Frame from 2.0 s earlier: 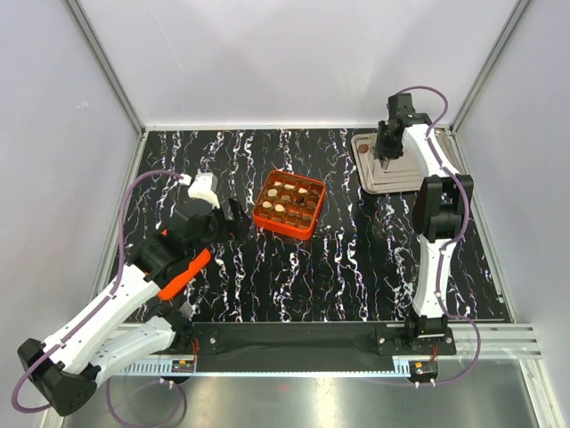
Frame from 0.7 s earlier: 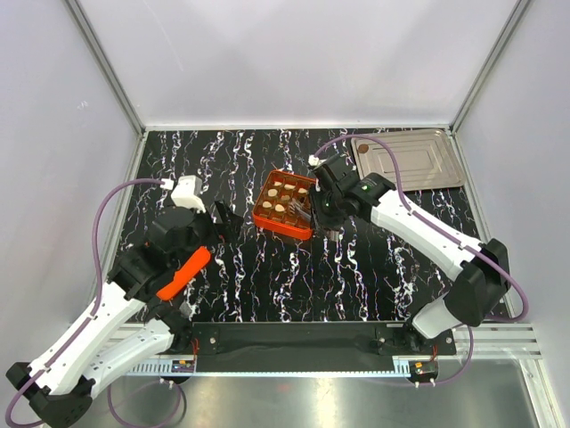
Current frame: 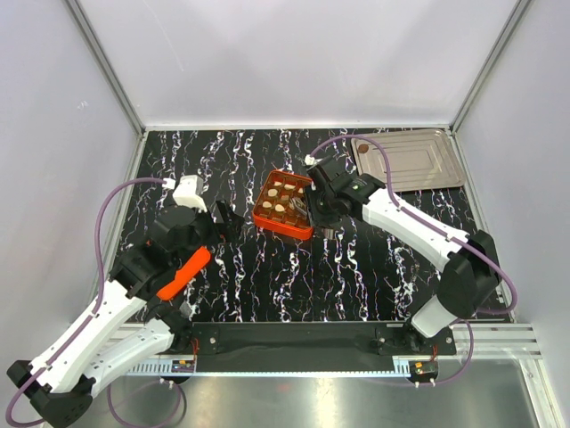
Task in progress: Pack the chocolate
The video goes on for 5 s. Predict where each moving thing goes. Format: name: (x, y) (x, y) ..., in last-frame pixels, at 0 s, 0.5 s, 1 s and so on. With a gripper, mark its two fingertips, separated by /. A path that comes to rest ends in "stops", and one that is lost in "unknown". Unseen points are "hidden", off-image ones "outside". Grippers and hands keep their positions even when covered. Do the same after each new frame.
brown round chocolate: (362, 148) (362, 148) hidden hidden hidden hidden hidden hidden hidden (354, 137) (315, 188)
metal tongs: (313, 218) (314, 208) (357, 167) (359, 161) (361, 156) (361, 157) (360, 160) (359, 165) (363, 163) (362, 166) (339, 218)
robot's right gripper: (309, 224)/(317, 222) (309, 219)/(320, 216) (347, 166)/(360, 166) (354, 153)/(367, 155) (359, 152)/(370, 156) (355, 154)/(366, 158) (355, 159)/(365, 162) (357, 175)/(365, 177) (360, 166)/(368, 167) (358, 172)/(366, 173) (337, 227)/(344, 226)

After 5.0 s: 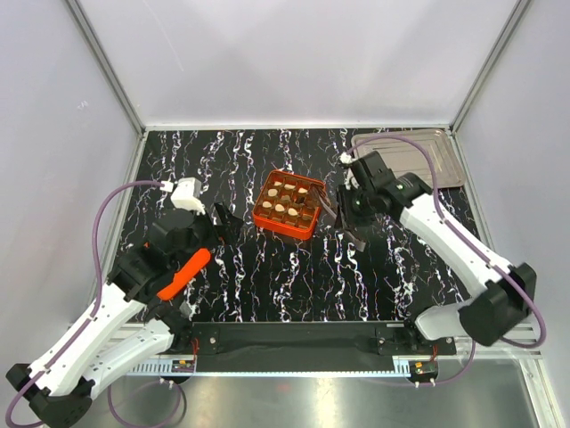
brown round chocolate: (314, 189) (305, 203) (307, 209) (307, 215) stops
metal tongs: (338, 218) (332, 229) (333, 229) (335, 224) (354, 219) (359, 236) (358, 250) (354, 254) stops
robot's left gripper: (211, 222)/(241, 220) (211, 222)/(241, 220) (211, 222)/(241, 220) (211, 222)/(241, 220) (211, 222)/(241, 220) (211, 221)/(241, 219) (211, 221)/(241, 219) (212, 220)/(242, 218) (210, 220)/(240, 219) (212, 206)/(243, 201) (183, 229)/(202, 210)
robot's right gripper: (337, 227)/(344, 226) (331, 238)/(339, 237) (329, 238)/(339, 236) (331, 235)/(342, 233) (351, 218)/(364, 217) (353, 246)/(367, 245) (350, 258)/(366, 258) (345, 263)/(365, 264) (343, 266)/(370, 266) (337, 222)/(368, 225) (332, 223)/(361, 225)

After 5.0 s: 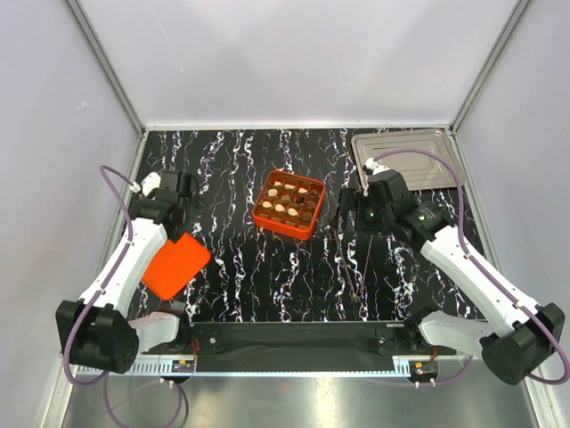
orange square lid: (171, 262) (171, 262) (171, 262) (174, 262) (211, 182) (267, 195) (283, 208) (293, 220) (291, 215) (280, 154) (286, 160)
robot's left gripper: (182, 231)/(201, 211) (187, 249)/(196, 238) (191, 245)/(196, 238) (194, 242)/(194, 242) (222, 174)/(222, 174) (274, 202)/(274, 202) (283, 238)/(283, 238) (289, 237)/(289, 237) (283, 209)/(285, 214) (197, 124)/(225, 115) (201, 162)/(229, 155)
robot's right gripper: (332, 224)/(361, 225) (331, 226)/(359, 226) (331, 228)/(359, 227) (332, 228)/(360, 228) (311, 200)/(335, 192) (325, 190)/(336, 155) (323, 198)/(320, 163) (319, 214)/(312, 182) (310, 207)/(309, 204) (288, 144)/(289, 142) (297, 142)/(299, 144)

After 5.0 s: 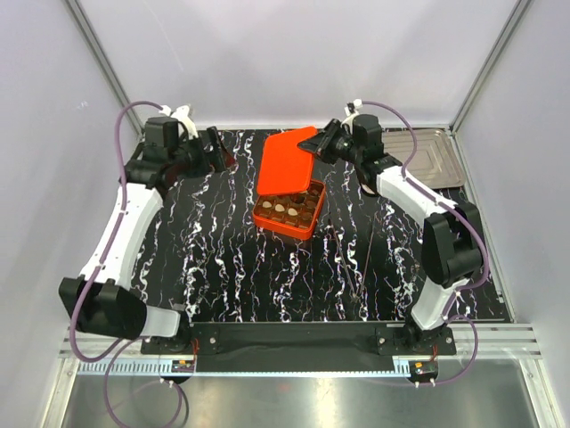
orange square lid: (287, 161) (285, 165) (285, 176) (284, 183) (286, 188) (286, 191) (287, 193) (288, 194) stops
robot's left gripper: (206, 167)/(233, 161) (223, 184)/(247, 177) (233, 188)/(254, 178) (241, 189)/(261, 179) (249, 192)/(267, 183) (249, 192)/(268, 183) (253, 196)/(271, 186) stops
robot's right gripper: (299, 145)/(300, 147) (301, 146)/(302, 148) (302, 164)/(303, 165) (302, 169)/(302, 171) (305, 175)/(305, 177) (304, 178)/(305, 179) (306, 180)/(306, 182) (306, 181)/(306, 185) (310, 182)/(310, 187) (316, 184)/(317, 190) (323, 185)/(323, 191)

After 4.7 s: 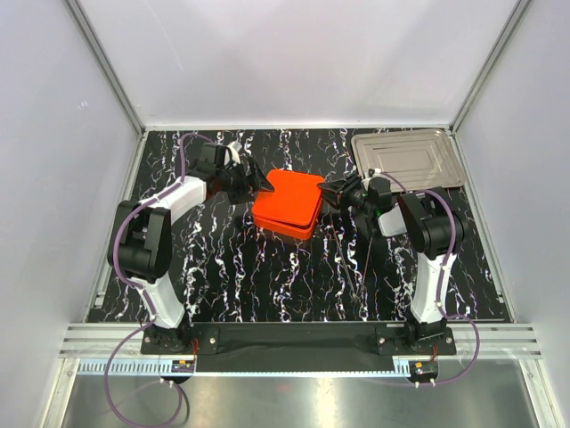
robot's left gripper: (254, 199)/(273, 189) (255, 199)/(274, 190) (253, 200)/(272, 191) (253, 187)/(255, 186) (262, 197)/(262, 197) (261, 204)/(261, 204) (261, 206)/(261, 206) (261, 206)/(261, 206) (260, 206)/(260, 206) (235, 166)/(261, 165) (228, 182)/(252, 189)
robot's right gripper: (318, 184)/(319, 190) (328, 185)/(329, 191) (336, 177)/(339, 183) (338, 164)/(338, 164) (307, 175)/(307, 175) (300, 182)/(300, 182) (305, 193)/(305, 193) (296, 210)/(296, 210) (297, 220)/(297, 220) (312, 177)/(332, 180) (355, 190)/(383, 195)

